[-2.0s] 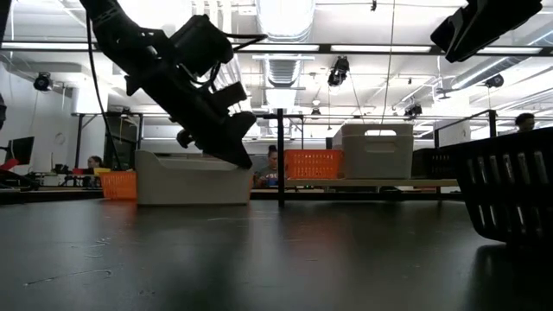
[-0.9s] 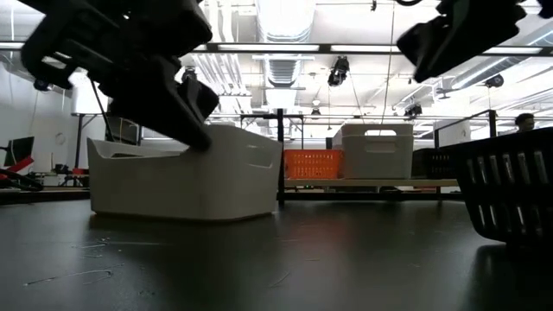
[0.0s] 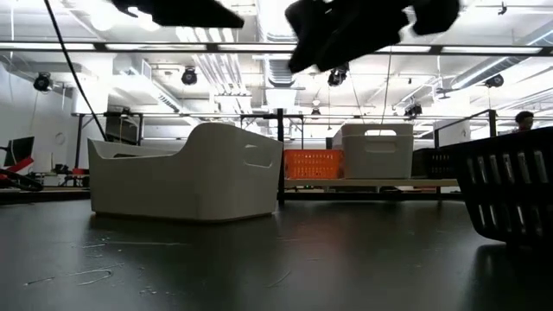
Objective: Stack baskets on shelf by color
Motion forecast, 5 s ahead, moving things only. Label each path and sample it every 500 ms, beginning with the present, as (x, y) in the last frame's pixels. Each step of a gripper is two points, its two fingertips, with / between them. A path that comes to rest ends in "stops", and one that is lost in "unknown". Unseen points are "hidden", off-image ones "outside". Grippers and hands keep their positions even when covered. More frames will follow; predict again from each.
light gray plastic bin: (186, 175) (186, 175) (205, 174) (230, 102) (311, 41) (334, 66) (357, 91) (372, 110) (375, 122) (377, 134) (378, 139)
left gripper: (241, 27)/(245, 22) (225, 38)/(229, 32) (221, 38)/(226, 32) (219, 42)/(225, 36) (224, 29)/(228, 22) stops
right gripper: (293, 73)/(289, 21) (265, 149)/(245, 131) (264, 198)/(257, 162) (272, 120)/(264, 78) (330, 30)/(323, 2) (347, 59)/(343, 37) (365, 87)/(363, 72) (376, 108)/(376, 97) (377, 117)/(377, 107) (380, 119)/(378, 111) (383, 92)/(381, 86)

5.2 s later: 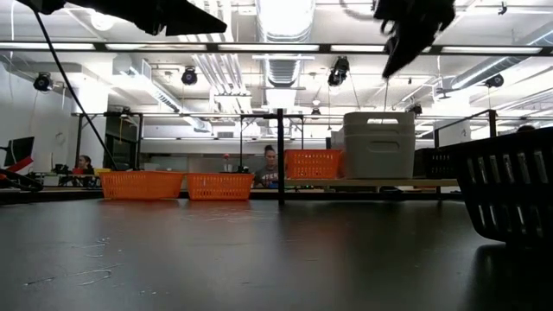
orange slotted basket: (219, 187) (219, 187) (219, 187) (219, 186) (219, 185) (219, 183) (202, 144) (225, 56) (252, 61) (259, 60) (268, 65)
left gripper: (223, 32)/(227, 27) (228, 77)/(232, 73) (227, 127)/(231, 123) (226, 150)/(229, 146) (225, 163)/(226, 159) (223, 176)/(223, 172) (202, 135)/(202, 130) (205, 25)/(209, 18) (234, 40)/(238, 32) (241, 34)/(245, 27) (243, 31)/(247, 24)
right gripper: (385, 79)/(383, 73) (431, 63)/(416, 58) (435, 63)/(421, 58) (434, 66)/(423, 60) (433, 69)/(424, 63) (432, 73)/(425, 66) (434, 71)/(416, 49) (395, 57)/(380, 27) (357, 31)/(343, 5) (359, 34)/(337, 22) (338, 48)/(332, 35)

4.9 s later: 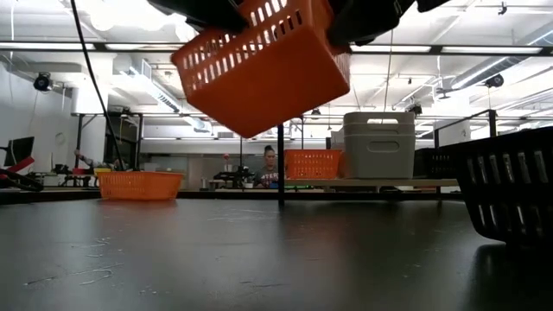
orange slotted basket: (262, 62) (310, 85) (346, 79) (350, 58) (334, 86) (317, 113) (311, 128) (310, 135) (312, 153) (312, 157) (312, 159)
left gripper: (242, 33)/(246, 25) (249, 22)/(253, 15) (244, 11)/(248, 5) (227, 4)/(232, 0) (222, 4)/(226, 0) (216, 5)/(220, 1) (213, 5)/(218, 1) (213, 5)/(218, 1) (212, 12)/(218, 7) (208, 47)/(218, 37) (183, 107)/(197, 101)
right gripper: (334, 45)/(328, 33) (363, 67)/(356, 50) (376, 63)/(371, 48) (360, 50)/(360, 41) (339, 80)/(339, 72) (317, 111)/(318, 103) (308, 129)/(309, 122) (306, 139)/(307, 133) (316, 134)/(313, 127) (364, 86)/(359, 68) (410, 60)/(395, 36)

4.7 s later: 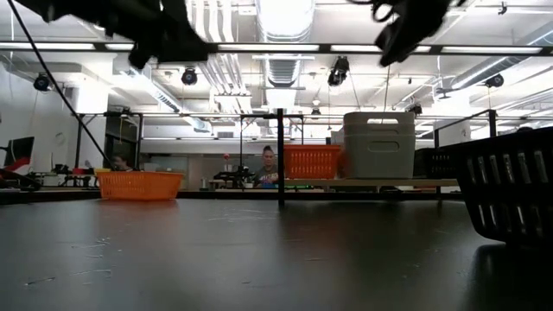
orange slotted basket: (140, 186) (140, 186) (140, 186) (140, 186) (160, 183) (187, 180) (241, 180) (274, 183) (285, 187) stops
left gripper: (206, 60)/(219, 48) (168, 137)/(182, 136) (162, 171)/(174, 172) (166, 182)/(168, 181) (178, 177)/(181, 175) (199, 173)/(203, 170) (251, 173)/(257, 169) (278, 174)/(284, 169) (288, 130)/(292, 125) (286, 38)/(290, 32) (260, 27)/(264, 19)
right gripper: (383, 67)/(377, 45) (429, 55)/(407, 30) (429, 62)/(407, 37) (429, 63)/(407, 37) (434, 70)/(410, 44) (437, 75)/(412, 50) (433, 73)/(409, 47) (421, 79)/(397, 53) (399, 89)/(376, 68) (372, 94)/(349, 84) (332, 114)/(314, 108)

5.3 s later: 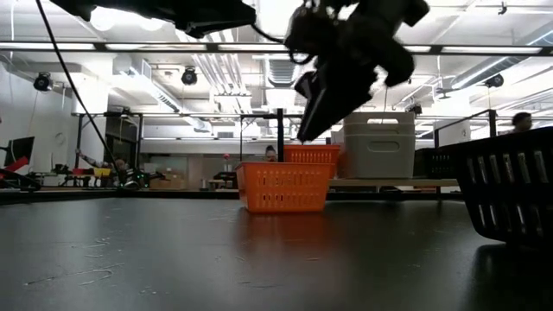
orange slotted basket: (285, 187) (285, 187) (292, 175) (299, 164) (311, 127) (323, 83) (335, 40) (333, 54) (323, 83) (316, 117) (313, 136)
right gripper: (304, 143)/(298, 136) (278, 153)/(270, 148) (293, 151)/(287, 144) (308, 148)/(304, 140) (318, 115)/(315, 107) (326, 74)/(325, 66) (334, 32)/(334, 25) (331, 49)/(331, 43) (321, 74)/(321, 69) (314, 112)/(312, 104) (311, 134)/(301, 121)

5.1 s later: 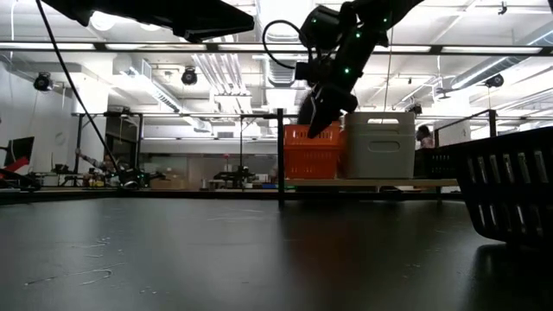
orange slotted basket: (312, 140) (314, 155) stops
black slotted basket: (518, 186) (518, 186) (518, 186) (518, 186) (512, 184) (501, 181) (480, 174) (465, 189) (449, 180) (433, 171) (423, 166)
left gripper: (251, 29)/(254, 20) (251, 29)/(254, 21) (252, 26)/(254, 17) (254, 18)/(255, 8) (253, 17)/(255, 7) (252, 19)/(255, 8) (252, 21)/(254, 9) stops
right gripper: (310, 138)/(299, 124) (314, 123)/(311, 118) (368, 74)/(356, 66) (448, 59)/(410, 66) (457, 101)/(424, 113) (415, 169)/(404, 168) (404, 144)/(397, 143) (478, 109)/(459, 111) (479, 128)/(464, 128) (480, 148)/(469, 146) (481, 160)/(472, 156)

